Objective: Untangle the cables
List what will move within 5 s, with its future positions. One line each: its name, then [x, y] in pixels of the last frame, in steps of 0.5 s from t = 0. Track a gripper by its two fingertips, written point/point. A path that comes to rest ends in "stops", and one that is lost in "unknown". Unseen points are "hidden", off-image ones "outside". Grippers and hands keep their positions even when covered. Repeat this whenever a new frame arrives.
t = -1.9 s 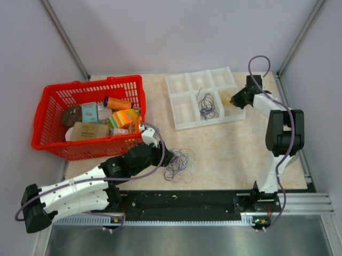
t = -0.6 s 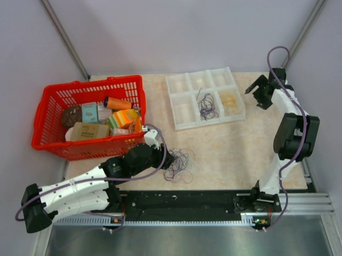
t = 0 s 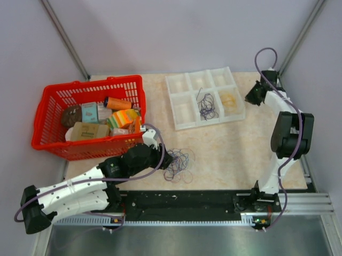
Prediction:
purple cable: [176, 163] [176, 163] [176, 163] [176, 163] [176, 163] [176, 163] [176, 163] [176, 163] [175, 164] [176, 159] [199, 137]
robot's left gripper: [166, 156]/[173, 158] [167, 157]/[174, 159] [166, 157]/[173, 159] [166, 157]/[174, 159] [160, 156]/[171, 157] [167, 155]/[176, 155] [165, 158]/[173, 159] [164, 160]/[172, 161] [165, 154]/[175, 155] [165, 163]/[166, 163] [163, 165]/[164, 165]
robot's right gripper: [246, 100]/[246, 100] [231, 97]/[231, 97] [229, 101]/[231, 101] [230, 99]/[238, 101] [210, 125]/[218, 125] [184, 156]/[188, 153] [179, 153]/[183, 150] [178, 153]/[182, 149] [180, 153]/[180, 153] [189, 138]/[189, 138] [305, 67]/[305, 67]

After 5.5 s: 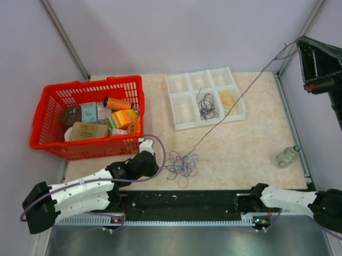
purple cable: [227, 116] [239, 140] [265, 149] [231, 146] [265, 153] [256, 148] [195, 121] [197, 157] [192, 161] [193, 159] [195, 154]
pink cable: [190, 170] [184, 171] [211, 180] [215, 183] [215, 184] [204, 177] [153, 158] [153, 165] [155, 164] [155, 164] [153, 162]
tangle of blue, white and purple cables: [182, 165] [178, 167] [222, 179] [231, 183] [231, 184] [215, 177] [159, 162] stops
robot's left gripper: [157, 167]/[157, 167] [147, 165]/[147, 165] [147, 161]/[151, 161] [173, 155]/[185, 164] [212, 168]/[224, 182] [206, 168]/[206, 168] [143, 153]/[143, 153] [152, 154]/[152, 154] [153, 155]/[153, 155] [152, 156]/[152, 156] [151, 156]/[151, 156]
robot's right gripper: [302, 35]/[302, 35] outside outside [251, 56]/[251, 56] outside outside [285, 49]/[286, 49] [243, 138]/[245, 139] [202, 135]/[214, 142] [175, 138]/[180, 146] [167, 143]/[167, 143]

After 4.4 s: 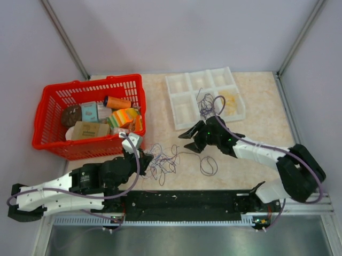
purple cable: [192, 161] [194, 155] [206, 147] [235, 136] [224, 146] [226, 148] [225, 149] [225, 149] [226, 147] [213, 103] [208, 99]
pink cable: [155, 164] [153, 163] [151, 160] [151, 162] [161, 164] [165, 164] [168, 164] [168, 164] [169, 164] [171, 165] [172, 165]
tangle of blue, white and purple cables: [160, 163] [159, 161] [156, 161] [155, 163] [163, 165] [166, 165] [168, 165] [168, 165] [169, 165] [172, 165] [173, 166]
robot's left gripper: [153, 156]/[153, 156] [151, 156]/[151, 156] [146, 157]/[146, 157] [146, 157]/[146, 157] [156, 158]/[156, 158] [159, 159]/[159, 159] [161, 159]/[161, 159] [161, 159]/[161, 159] [163, 159]/[163, 159] [166, 160]/[166, 160] [167, 161]/[167, 161]
robot's right gripper: [179, 137]/[184, 145] [165, 143]/[165, 145] [212, 117]/[212, 117] [235, 111]/[235, 111] [216, 136]/[216, 136] [225, 138]/[239, 141] [227, 147]/[244, 152] [229, 151]/[243, 157] [237, 154]/[237, 154] [228, 107]/[228, 107] [224, 92]/[224, 92]

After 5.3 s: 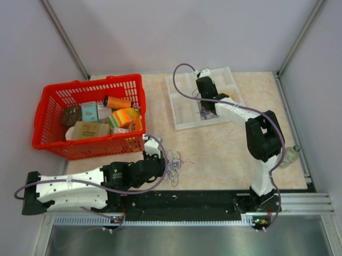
robot's left gripper: [167, 161]/[167, 161] [167, 160]/[167, 160] [167, 159]/[167, 159] [166, 159]/[166, 159] [166, 159]/[166, 159] [166, 159]/[166, 159] [172, 159]/[172, 159] [173, 157]/[173, 157] [174, 159]/[174, 159] [174, 159]/[174, 159] [159, 159]/[159, 159]
robot's right gripper: [213, 95]/[213, 95] [208, 102]/[215, 101] [200, 98]/[212, 98] [195, 98]/[200, 100] [209, 104]/[209, 104] [210, 104]/[213, 104] [202, 126]/[214, 125] [189, 159]/[194, 154] [186, 157]/[191, 150] [183, 153]/[183, 153] [221, 125]/[221, 125]

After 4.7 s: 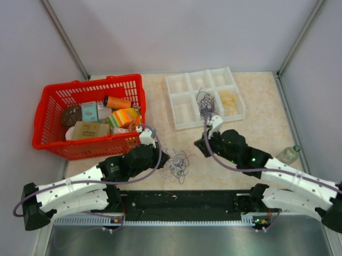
pink cable: [175, 165] [172, 166] [169, 167] [172, 166] [183, 157] [193, 144] [202, 109] [211, 73] [220, 80] [229, 121] [228, 139]
tangle of blue, white and purple cables: [177, 165] [175, 167] [173, 170] [175, 169] [184, 162] [192, 156] [193, 155] [195, 154] [196, 155] stops
robot's left gripper: [168, 156]/[168, 156] [159, 163]/[159, 163] [166, 164]/[166, 164] [167, 165]/[167, 165] [165, 162]/[170, 163] [171, 152]/[187, 158] [172, 131]/[188, 137] [152, 132]/[168, 137] [146, 128]/[163, 135] [154, 129]/[170, 136] [154, 130]/[170, 136]
robot's right gripper: [195, 142]/[195, 142] [205, 124]/[212, 121] [183, 162]/[187, 154] [178, 163]/[181, 156] [181, 155]/[181, 155] [194, 128]/[195, 128] [193, 92]/[193, 92] [234, 17]/[234, 17] [267, 19]/[267, 19] [244, 97]/[244, 97] [238, 130]/[238, 130]

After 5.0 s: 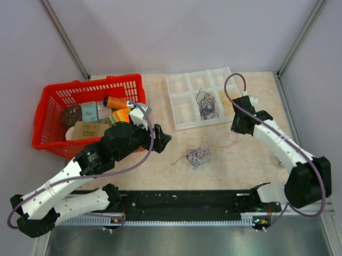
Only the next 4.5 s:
pink cable: [228, 140] [223, 141] [223, 141] [213, 114] [198, 91] [185, 100] [184, 110] stops
robot's left gripper: [154, 130]/[170, 137] [154, 131]/[170, 137] [154, 131]/[170, 137] [153, 132]/[168, 137] [145, 135]/[161, 137] [146, 136]/[162, 137] [147, 137]/[162, 140] [167, 144]/[180, 148] [181, 158]/[192, 162] [181, 156]/[195, 161]
robot's right gripper: [238, 130]/[238, 130] [223, 131]/[235, 135] [230, 133]/[235, 136] [234, 123]/[234, 123] [208, 75]/[208, 75] [188, 89]/[188, 89] [181, 109]/[186, 108] [199, 125]/[211, 124] [203, 146]/[213, 145] [206, 147]/[207, 147]

